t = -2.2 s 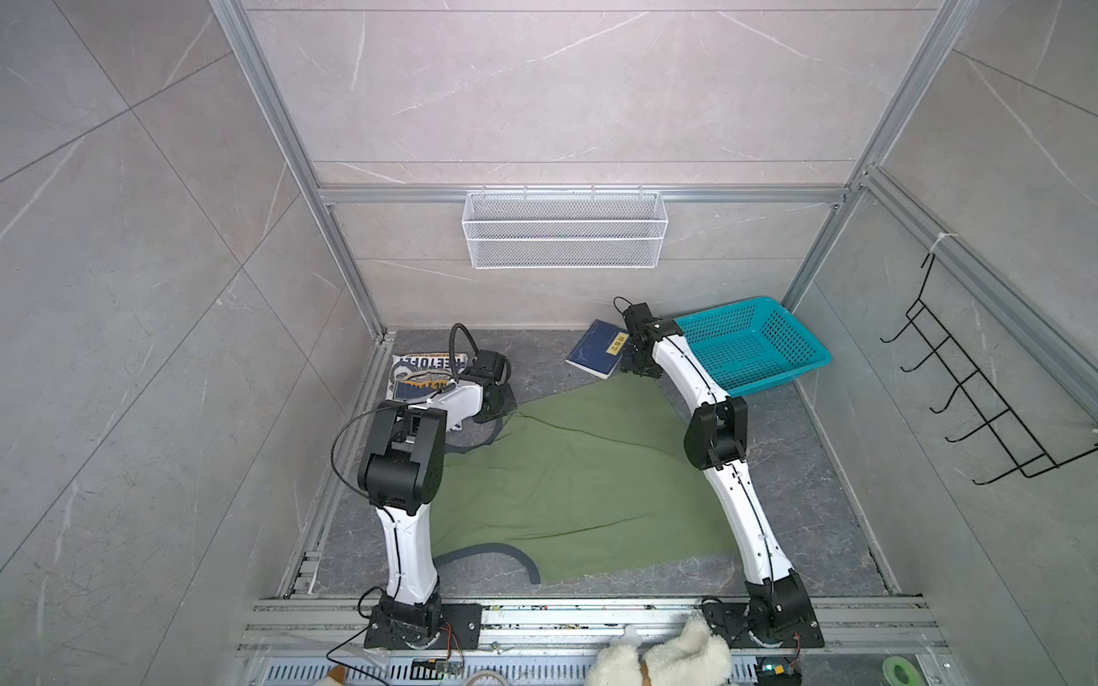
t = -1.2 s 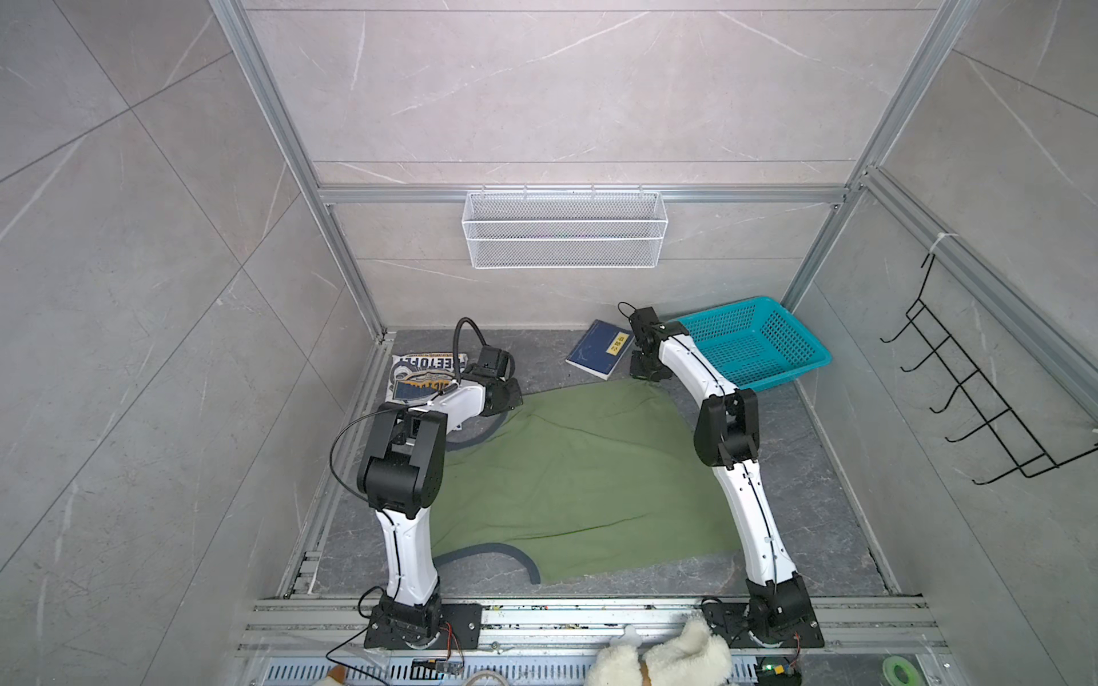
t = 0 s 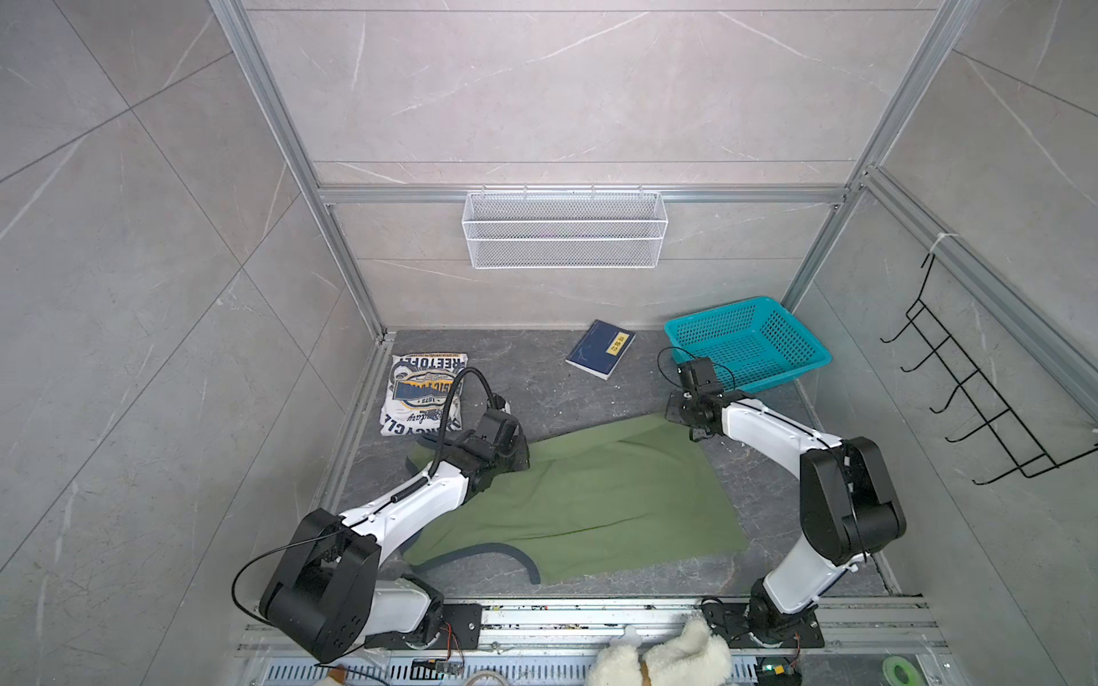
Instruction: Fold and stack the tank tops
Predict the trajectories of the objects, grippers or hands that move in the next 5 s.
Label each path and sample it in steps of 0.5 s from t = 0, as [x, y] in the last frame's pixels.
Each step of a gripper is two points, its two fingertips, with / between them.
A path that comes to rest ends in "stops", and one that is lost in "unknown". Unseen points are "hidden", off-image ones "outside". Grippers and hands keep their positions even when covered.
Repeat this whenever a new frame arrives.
robot's left gripper: [518, 453]/[519, 453] [520, 483]/[538, 480] [526, 458]/[548, 454] [519, 487]/[541, 482] [515, 487]/[537, 482] [515, 487]/[537, 482] [512, 489]/[535, 484] [512, 489]/[537, 484] [491, 473]/[524, 462] [412, 475]/[433, 444] [421, 468]/[432, 450]
robot's right gripper: [679, 410]/[684, 411] [683, 431]/[706, 439] [670, 422]/[694, 430] [676, 438]/[698, 447] [679, 433]/[694, 439] [679, 436]/[691, 440] [689, 437]/[689, 437] [693, 428]/[694, 428] [679, 419]/[699, 423] [658, 435]/[678, 438] [656, 436]/[677, 441]

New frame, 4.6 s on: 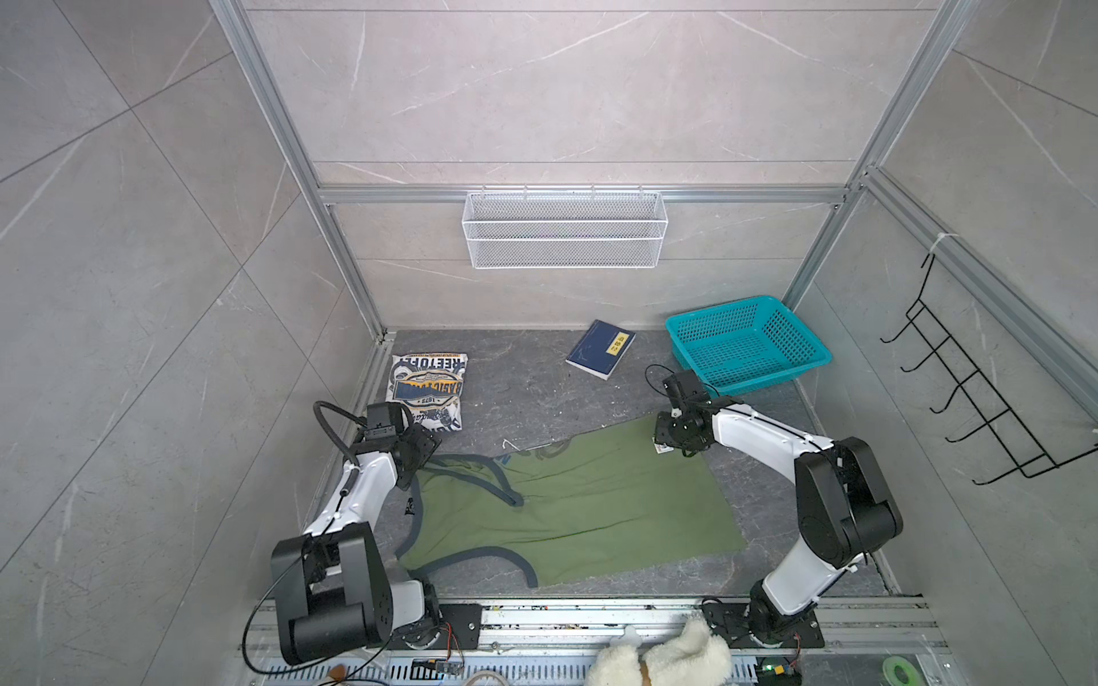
robot's left gripper: [417, 473]/[435, 444] [422, 467]/[430, 455] [424, 457]/[425, 456] [420, 492]/[421, 491] [408, 505]/[411, 498] [445, 468]/[462, 449] [480, 482]/[499, 468] [482, 449]/[500, 437] [480, 449]/[500, 437] [434, 497]/[457, 475] [480, 527]/[504, 510]
robot's right gripper: [657, 435]/[678, 439] [658, 436]/[678, 441] [655, 439]/[676, 446] [660, 436]/[680, 445] [666, 436]/[684, 444] [638, 421]/[659, 425] [628, 432]/[648, 436] [638, 423]/[658, 430] [647, 423]/[666, 430] [679, 448]/[702, 456] [704, 499]/[728, 512]

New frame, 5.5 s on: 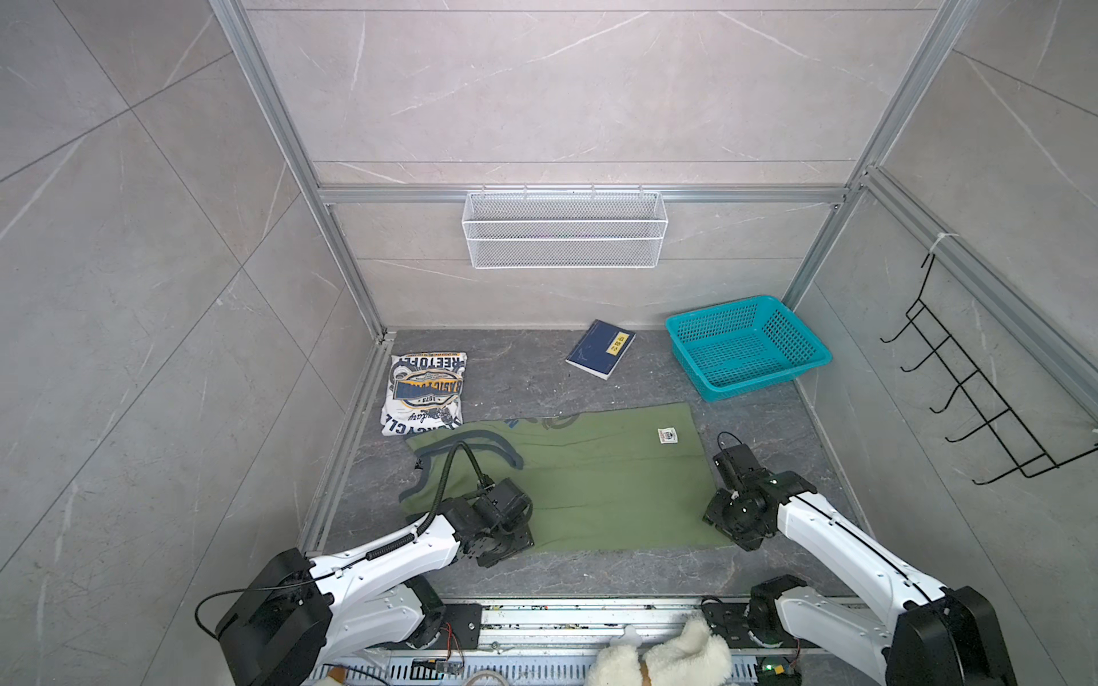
green tank top: [573, 478] [573, 478] [573, 478] [570, 469] [568, 459] [566, 451] stops
robot's left gripper: [506, 555]/[528, 542] [516, 553]/[534, 542] [526, 541]/[530, 539] [526, 533]/[528, 532] [526, 490]/[528, 489] [527, 465]/[528, 465] [528, 454]/[530, 453] [514, 447]/[534, 436] [540, 463]/[563, 457] [536, 453]/[557, 446] [517, 444]/[537, 434]
robot's right gripper: [710, 521]/[732, 536] [710, 527]/[729, 541] [706, 533]/[719, 542] [715, 521]/[715, 521] [704, 471]/[705, 471] [696, 440]/[696, 441] [689, 425]/[690, 425] [682, 412]/[704, 420] [670, 441]/[688, 448] [658, 435]/[675, 441] [653, 404]/[669, 409]

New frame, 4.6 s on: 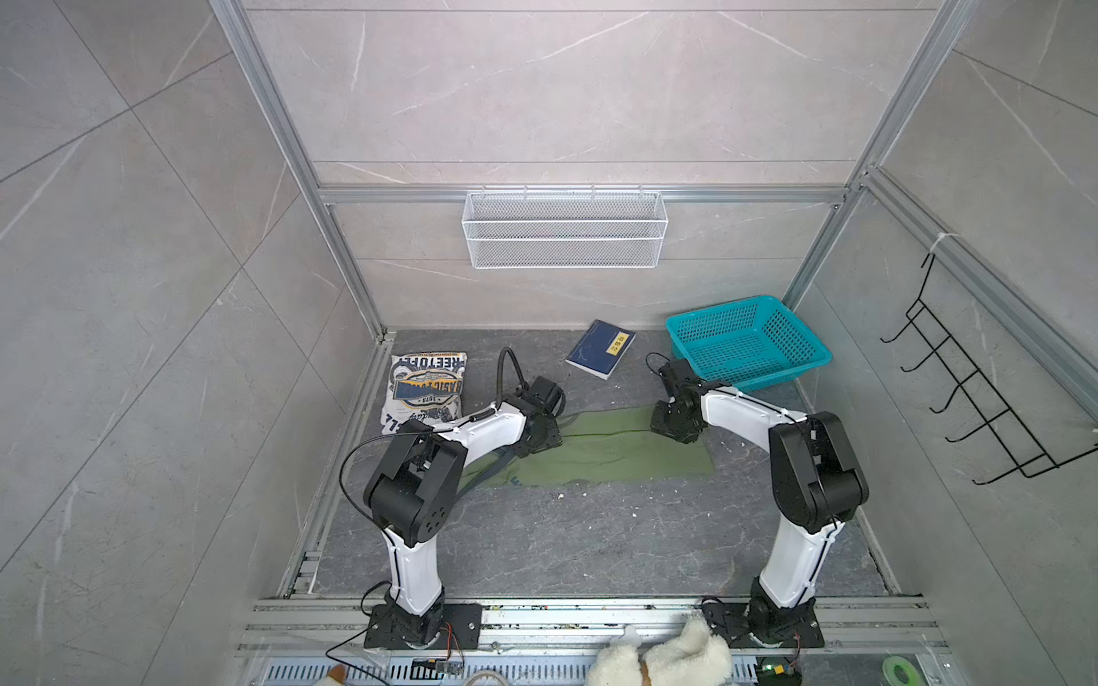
robot's left gripper: [532, 451]/[552, 443] [516, 442]/[537, 433] [495, 448]/[518, 438] [423, 512]/[442, 488] [434, 524]/[447, 503] [437, 532]/[445, 518] [433, 489]/[434, 488] [417, 473]/[417, 472] [407, 468]/[414, 450] [412, 480]/[432, 454] [413, 481]/[431, 459]
robot's right gripper: [656, 428]/[672, 434] [657, 401]/[674, 406] [658, 435]/[676, 439] [668, 438]/[688, 444] [673, 437]/[693, 444] [671, 436]/[691, 442] [672, 440]/[692, 447] [667, 457]/[687, 463] stops

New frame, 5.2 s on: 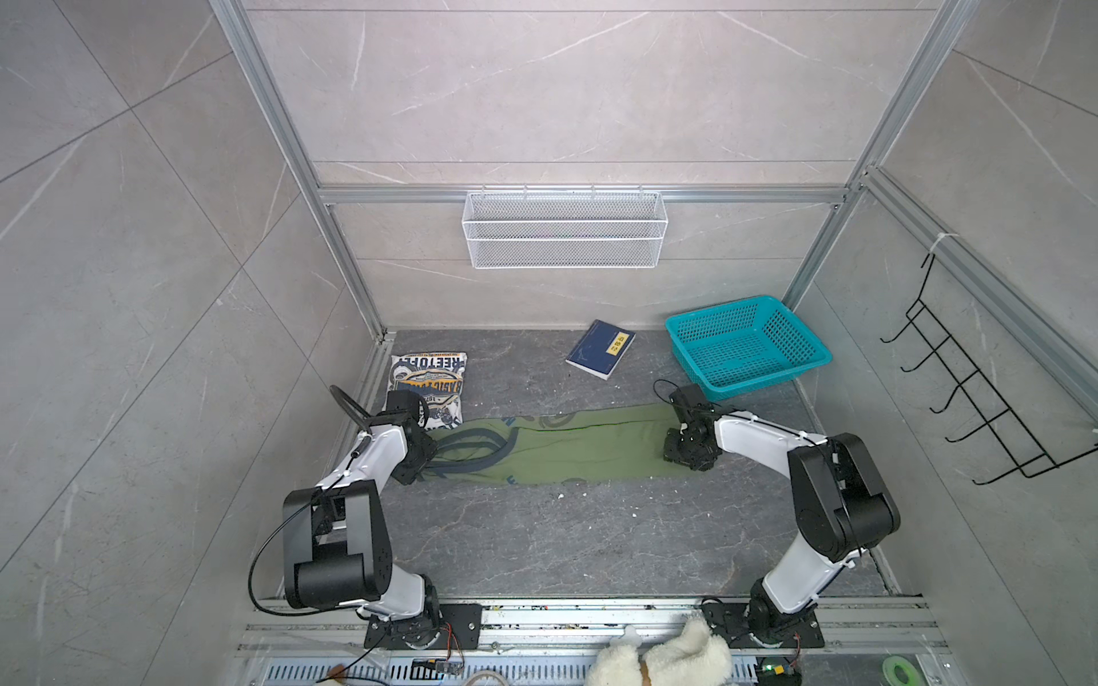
robot's left gripper: [414, 477]/[425, 462] [424, 468]/[425, 466] [415, 499]/[415, 497] [408, 481]/[412, 474] [404, 463]/[428, 436] [462, 494]/[487, 473] [454, 493]/[475, 469] [433, 477]/[453, 450] [429, 496]/[446, 467] [419, 506]/[439, 477] [490, 471]/[519, 456]
robot's right gripper: [668, 456]/[688, 462] [668, 456]/[687, 462] [667, 457]/[687, 462] [669, 456]/[689, 462] [673, 448]/[693, 454] [659, 444]/[681, 451] [669, 447]/[690, 457] [682, 443]/[704, 453] [688, 450]/[709, 462] [690, 446]/[719, 464] [680, 442]/[706, 457]

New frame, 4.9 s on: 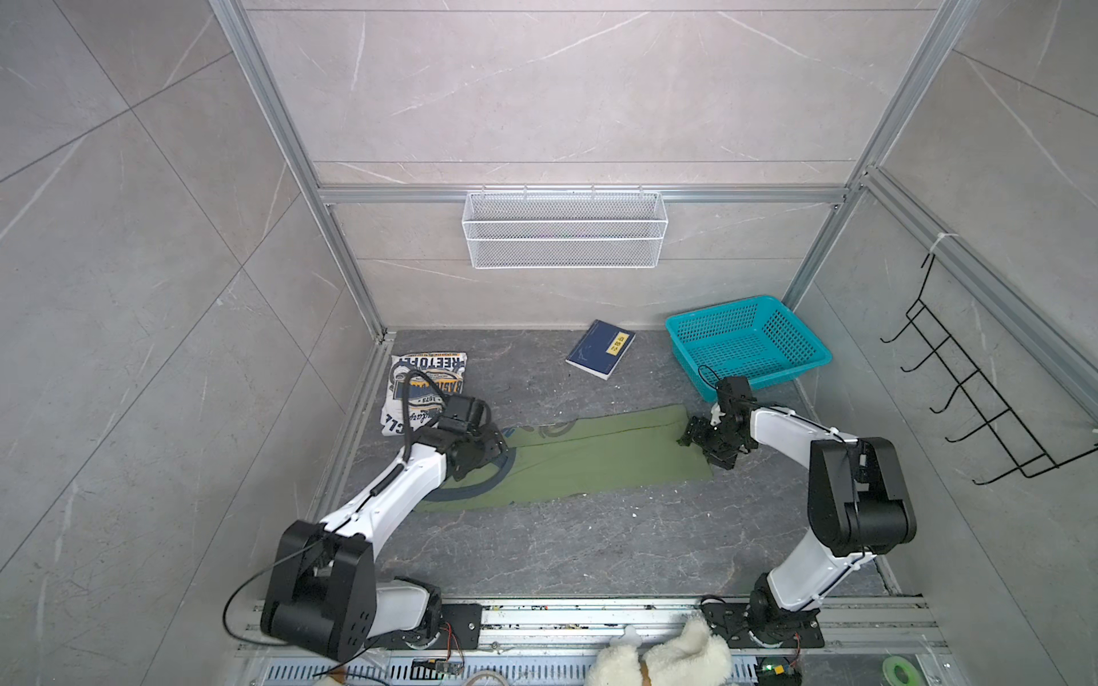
green tank top: [561, 456] [564, 456] [566, 458] [580, 465] [566, 475] [548, 481] [543, 483] [545, 482] [546, 482] [557, 480] [591, 474]
robot's left gripper: [475, 466]/[503, 448] [519, 474]/[549, 463] [521, 475]/[550, 463] [547, 484]/[577, 475] [538, 489]/[568, 476] [492, 505]/[522, 487] [484, 514]/[514, 496] [480, 513]/[510, 495] [519, 488]/[550, 475] [542, 509]/[573, 500] [570, 495]/[602, 491]
robot's right gripper: [680, 443]/[707, 459] [676, 440]/[699, 451] [681, 445]/[685, 446] [708, 429]/[711, 429] [664, 422]/[667, 422] [584, 446]/[586, 445] [557, 462]/[559, 461] [532, 461]/[558, 456] [593, 431]/[621, 430] [575, 447]/[600, 446] [651, 465]/[676, 474]

